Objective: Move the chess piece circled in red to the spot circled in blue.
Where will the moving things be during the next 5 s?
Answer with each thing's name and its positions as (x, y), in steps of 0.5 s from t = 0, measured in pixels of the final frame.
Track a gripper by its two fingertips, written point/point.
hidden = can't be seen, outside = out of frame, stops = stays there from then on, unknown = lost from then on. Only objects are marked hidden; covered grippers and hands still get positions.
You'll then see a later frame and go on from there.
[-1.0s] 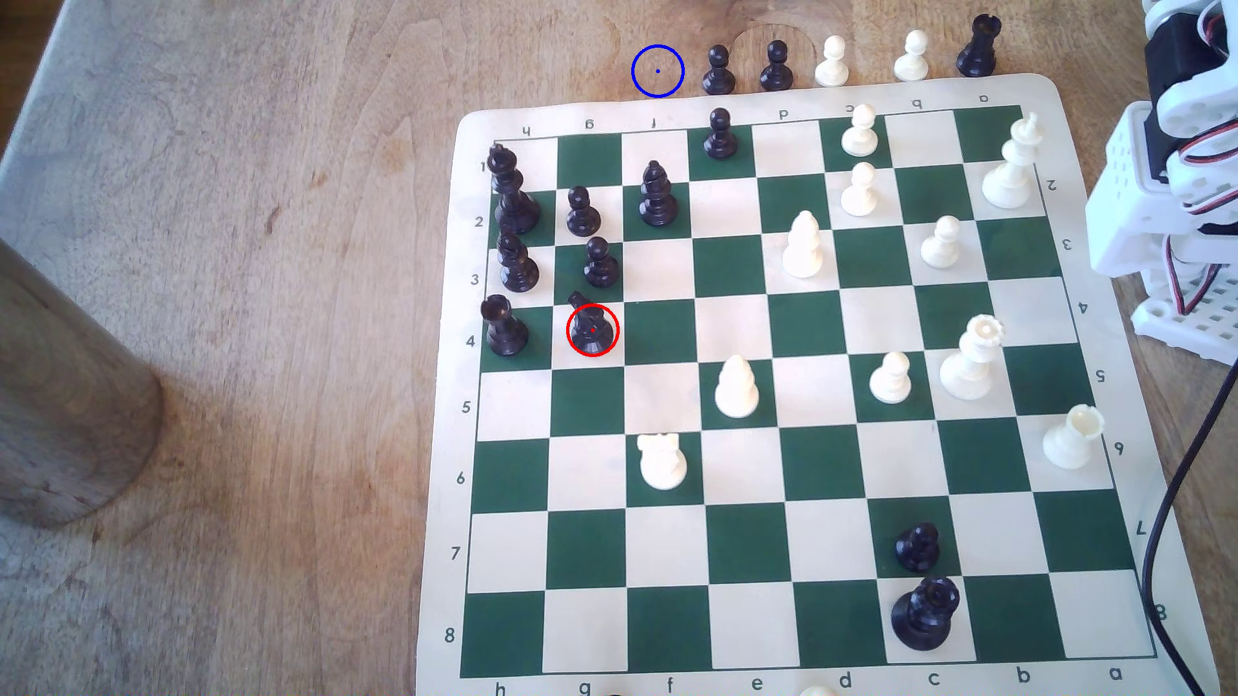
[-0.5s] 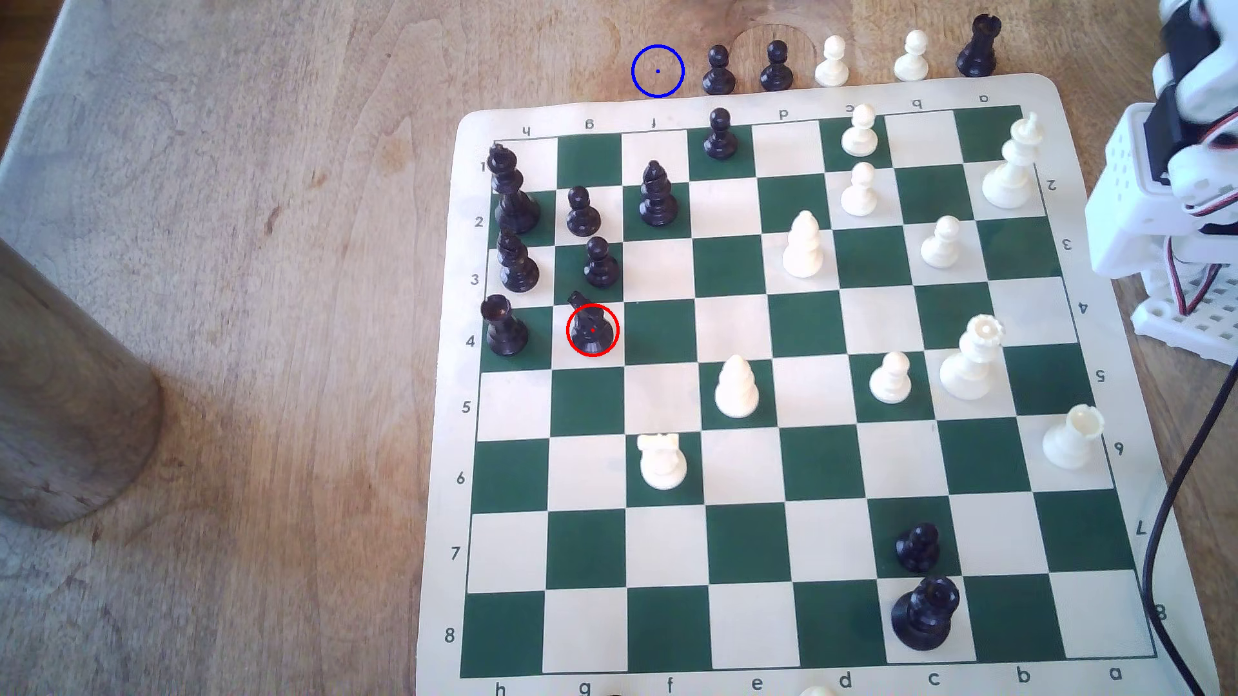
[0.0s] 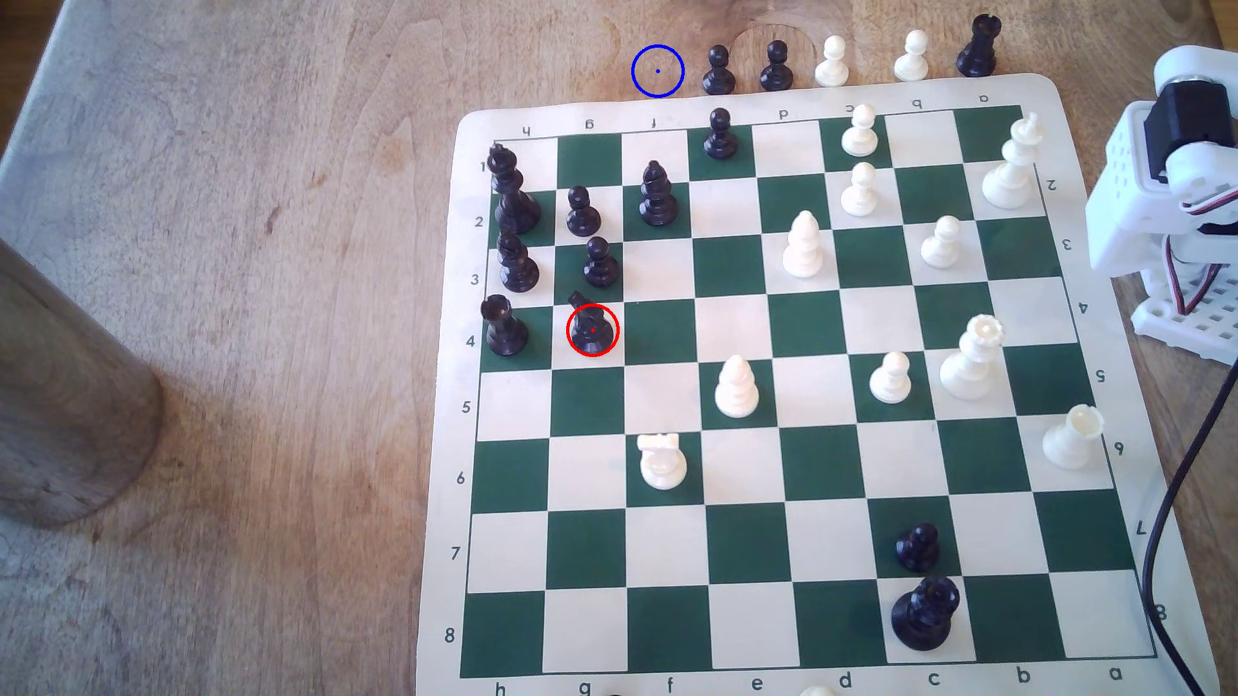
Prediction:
black chess knight: (590, 325) (590, 325) (590, 325) (590, 325) (590, 325) (591, 325) (593, 325) (588, 319) (574, 305) hidden hidden
gripper: outside outside (662, 57)/(661, 57) (586, 188)/(574, 207) (597, 263)/(584, 284) (591, 298)/(580, 318) (592, 326)/(581, 348) (584, 305)/(581, 312) (567, 304)/(564, 308) (537, 203)/(534, 206) outside

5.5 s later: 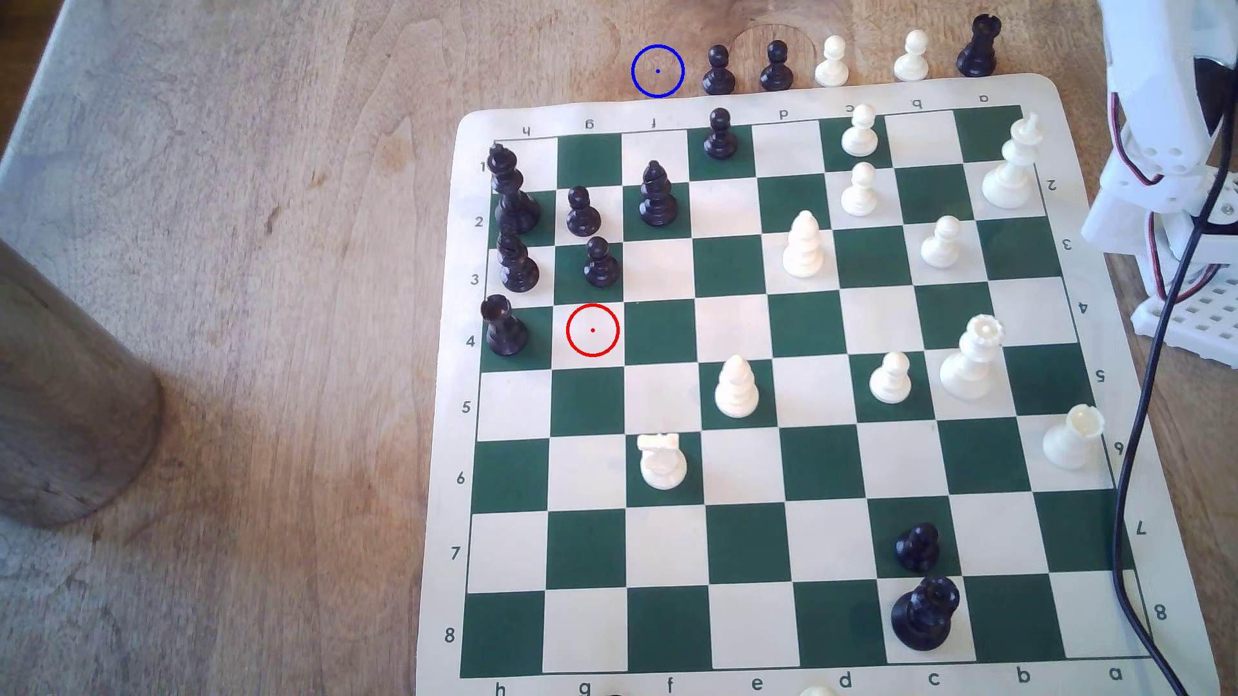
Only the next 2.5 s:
black chess knight: hidden (656, 39) (656, 48) (650, 72) stops
gripper: outside (650, 23)/(646, 25) (651, 33)/(647, 35) (647, 62)/(643, 64) (656, 58)/(652, 60) (659, 58)/(630, 73)

